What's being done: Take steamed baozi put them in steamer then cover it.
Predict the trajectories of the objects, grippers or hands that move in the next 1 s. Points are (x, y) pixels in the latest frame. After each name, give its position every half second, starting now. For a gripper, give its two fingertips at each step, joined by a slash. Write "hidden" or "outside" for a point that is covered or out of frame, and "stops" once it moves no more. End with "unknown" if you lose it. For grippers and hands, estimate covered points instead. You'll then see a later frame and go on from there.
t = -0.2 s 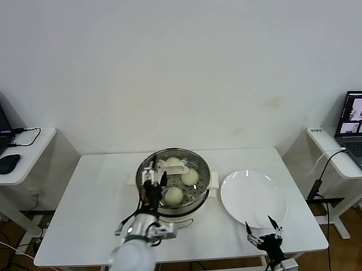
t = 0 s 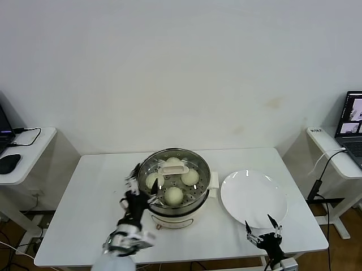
robot's left gripper: (141, 163)/(158, 178) (99, 194)/(126, 198) (87, 219)/(113, 216)
robot's right gripper: (267, 216)/(246, 221) (267, 215)/(245, 220) (259, 215)/(238, 220)

